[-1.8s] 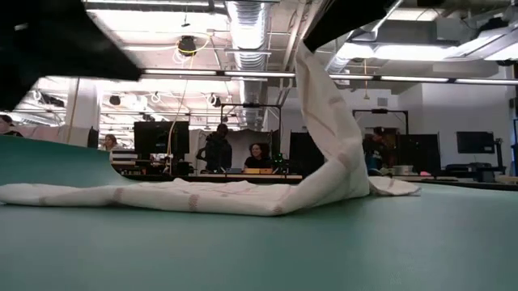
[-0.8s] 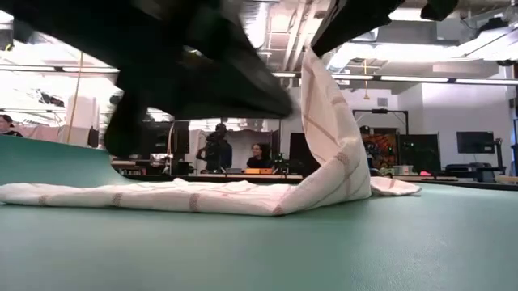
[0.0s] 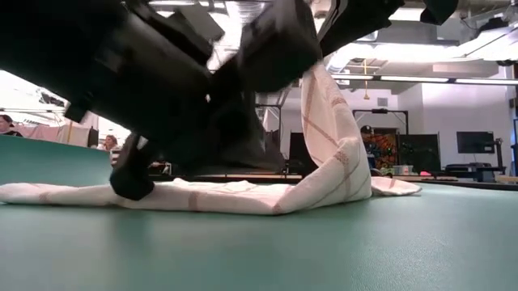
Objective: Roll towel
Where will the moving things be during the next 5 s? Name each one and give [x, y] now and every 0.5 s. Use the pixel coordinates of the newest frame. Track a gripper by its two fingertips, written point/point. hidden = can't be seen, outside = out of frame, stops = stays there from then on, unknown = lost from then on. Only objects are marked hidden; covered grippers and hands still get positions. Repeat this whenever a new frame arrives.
white towel with red stripes: [248, 176] [248, 177] [235, 172] [228, 171] [225, 172] [221, 172] [213, 175] [203, 178] [197, 182] [195, 186] [192, 190]
left gripper: [281, 170]/[284, 165] [269, 201]/[279, 193] [267, 207]/[273, 199] [272, 211]/[276, 204] [262, 189]/[269, 183] [83, 145]/[92, 136] [45, 181]/[57, 169] [48, 212]/[61, 198] [47, 216]/[57, 200] [48, 218]/[57, 202] [53, 219]/[59, 203]
right gripper: [320, 59]/[313, 51] [312, 55]/[307, 48] [253, 15]/[249, 9] [219, 9]/[215, 3] [207, 15]/[203, 7] [204, 18]/[197, 7] [174, 30]/[165, 17] [123, 54]/[114, 40] [85, 86]/[74, 72] [81, 114]/[68, 100] [47, 131]/[34, 115]

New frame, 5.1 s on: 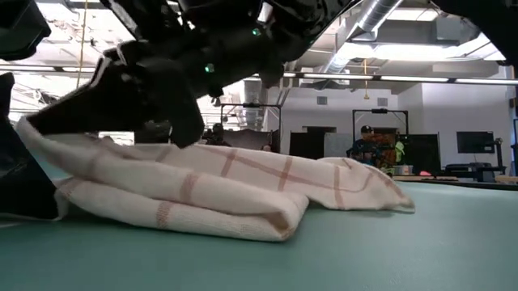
left gripper: [54, 219]/[59, 204] outside outside outside [10, 49]/[18, 37] [143, 102]/[152, 91] [159, 132]/[167, 124] [153, 159]/[163, 148] [151, 168]/[159, 156] [135, 193]/[144, 183] [136, 199]/[145, 190]
right gripper: [40, 134]/[27, 118] [34, 152]/[23, 141] [28, 170]/[19, 164] [26, 114]/[17, 106] [145, 42]/[137, 38] [361, 108]/[329, 124] [374, 148]/[362, 149] [359, 165]/[336, 163] [350, 174]/[337, 173] [345, 174]/[339, 172] [297, 136]/[293, 133]

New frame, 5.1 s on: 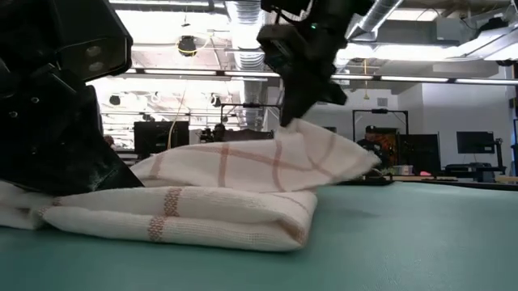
white towel with red stripes: [187, 193] [178, 183] [173, 185] [172, 193] [170, 203] stops
right gripper: [286, 127]/[282, 124] [271, 121]/[266, 118] [260, 131]/[250, 127] [252, 151]/[235, 147] [251, 151]/[240, 138] [333, 134]/[329, 131] [320, 169]/[315, 166] [301, 148]/[296, 145] [279, 88]/[273, 86] [297, 136]/[282, 128] [315, 183]/[290, 171]

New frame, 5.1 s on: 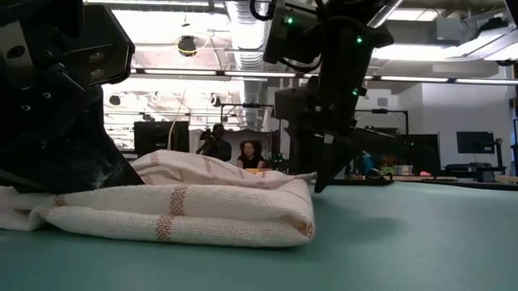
white towel with red stripes: [170, 204] [170, 202] [170, 200] [170, 193] [169, 194] [168, 199] [165, 203] [161, 207] [152, 213] [145, 214] [144, 213]
left gripper: [138, 195]/[146, 186] [138, 195]/[146, 186] [138, 195]/[146, 186] [138, 195]/[147, 186] [139, 195]/[148, 186] [140, 195]/[149, 186] [137, 194]/[147, 185] [132, 193]/[142, 184] [130, 188]/[139, 177] [152, 123]/[161, 113] [91, 126]/[102, 116]
right gripper: [318, 192]/[292, 179] [297, 173]/[291, 168] [261, 137]/[257, 129] [227, 114]/[223, 105] [207, 122]/[203, 114] [195, 137]/[190, 130] [191, 141]/[185, 135] [191, 138]/[186, 135] [212, 80]/[207, 75] [247, 26]/[241, 19] [250, 45]/[247, 26]

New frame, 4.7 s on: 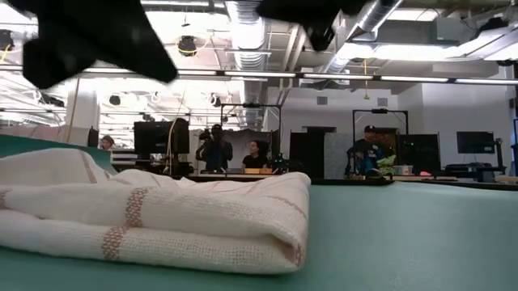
white towel with red stripes: [144, 213] [144, 213] [144, 213] [144, 213] [144, 213] [144, 213] [144, 213] [144, 213] [144, 213] [140, 218] [134, 224]
left gripper: [168, 82]/[177, 74] [66, 141]/[77, 130] outside outside outside outside outside outside outside outside outside
right gripper: [261, 16]/[256, 10] [251, 61]/[248, 37] [271, 86]/[269, 64] [277, 97]/[276, 75] [281, 101]/[279, 79] [282, 102]/[281, 79] [284, 109]/[282, 88] [286, 111]/[283, 90] [288, 117]/[285, 97] [289, 118]/[286, 98] [280, 140]/[277, 123]

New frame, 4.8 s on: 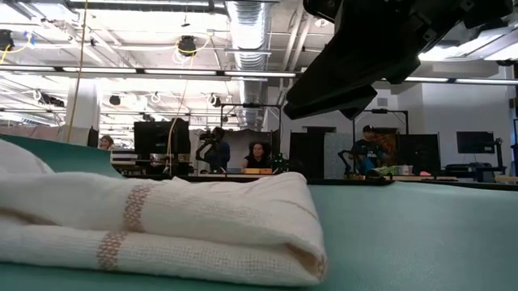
white towel with red stripes: [138, 222] [127, 227] [121, 230] [124, 233] [128, 237] [129, 237] [144, 226] [179, 205] [206, 197] [206, 199] [204, 204]
left gripper: outside outside outside outside outside outside [56, 200]/[67, 191] [125, 153]/[134, 144] [170, 91]/[178, 82] [180, 171]/[189, 164] [163, 191]/[172, 183]
right gripper: [290, 118]/[287, 98] [265, 173]/[261, 161] [248, 206]/[242, 199] [246, 207]/[239, 200] [246, 208]/[239, 201] [246, 208]/[239, 201] [249, 201]/[242, 194] [257, 169]/[250, 161] [261, 125]/[257, 116] [305, 189]/[296, 181] [336, 206]/[326, 198]

